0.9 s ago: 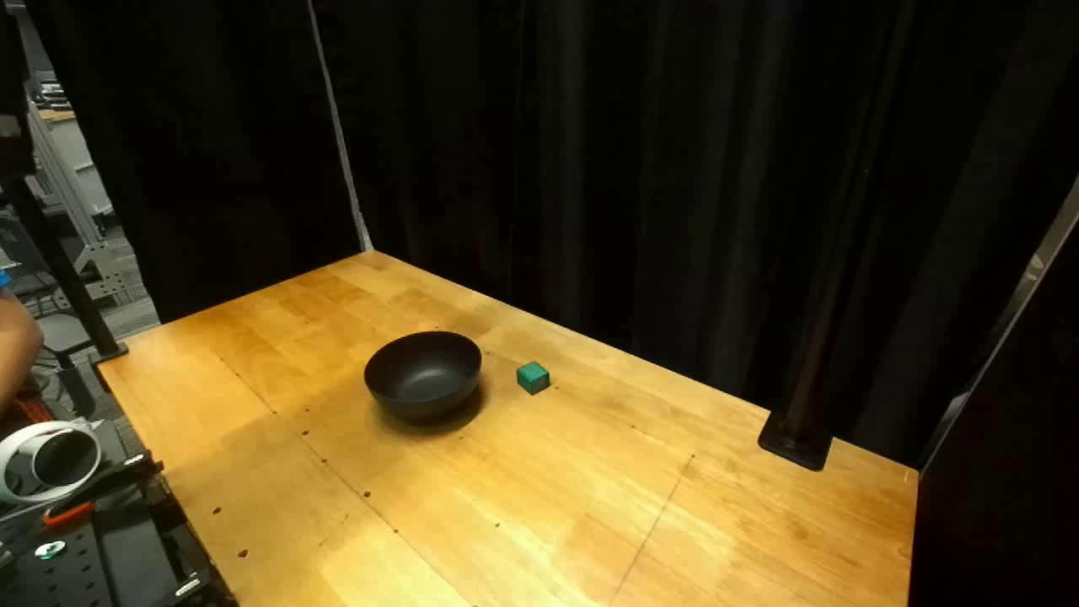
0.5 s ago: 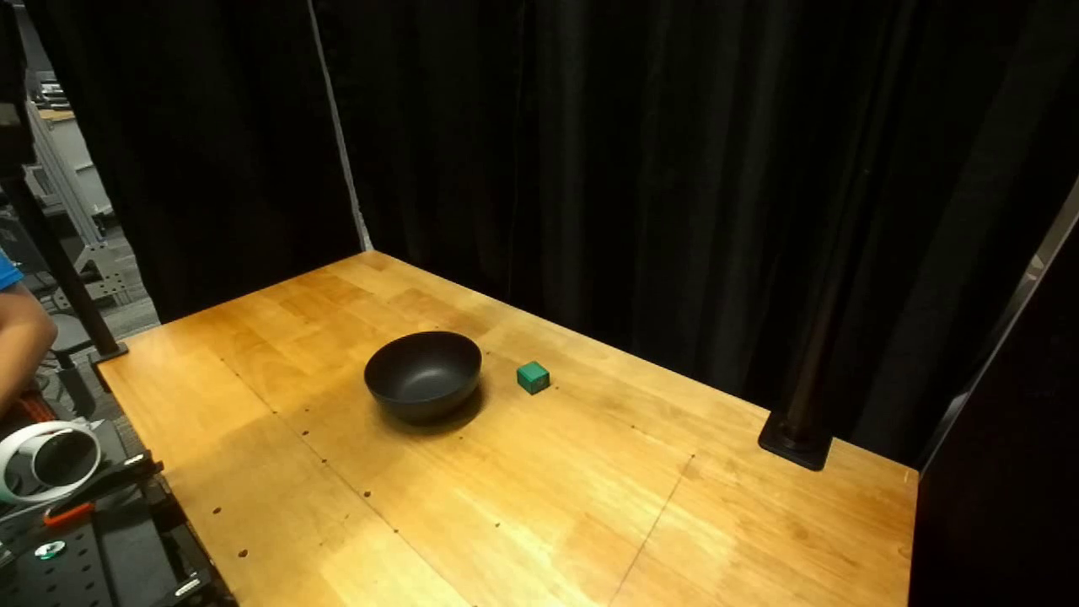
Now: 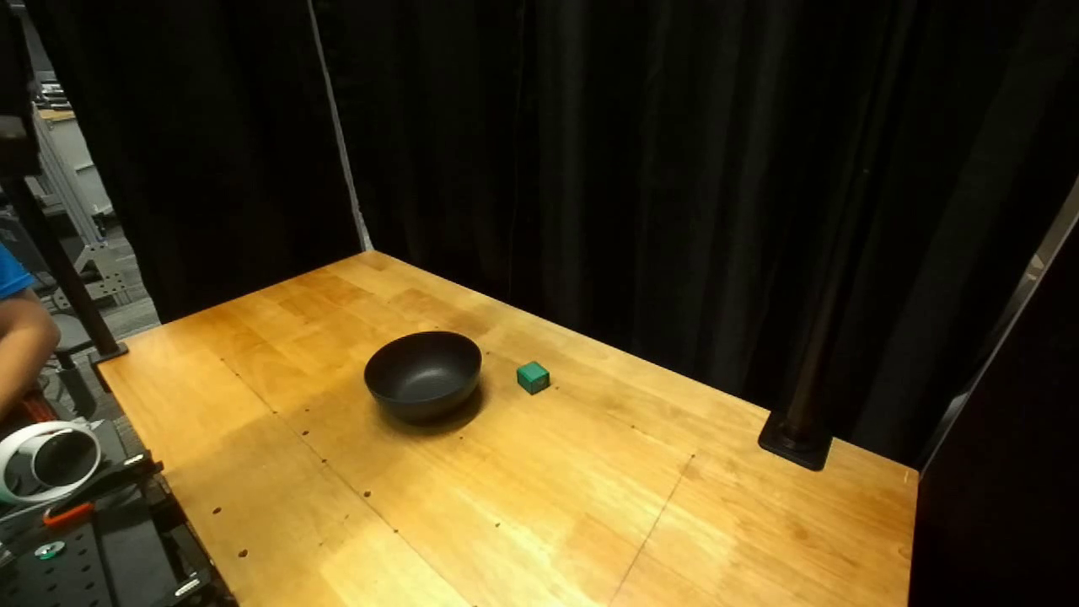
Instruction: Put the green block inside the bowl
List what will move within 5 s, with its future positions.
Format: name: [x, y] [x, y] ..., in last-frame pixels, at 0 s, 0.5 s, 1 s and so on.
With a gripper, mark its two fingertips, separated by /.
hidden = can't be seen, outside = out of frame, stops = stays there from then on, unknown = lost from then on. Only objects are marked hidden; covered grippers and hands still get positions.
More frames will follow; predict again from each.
gripper: [23, 174]/[26, 155] [284, 298]/[285, 264] [422, 379]/[422, 335] [481, 372]/[481, 330] [501, 362]/[502, 327] [497, 380]/[499, 346] [499, 389]/[503, 355] [511, 398]/[515, 362] [536, 400]/[536, 364] [547, 396]/[545, 371] [545, 390]/[545, 373]

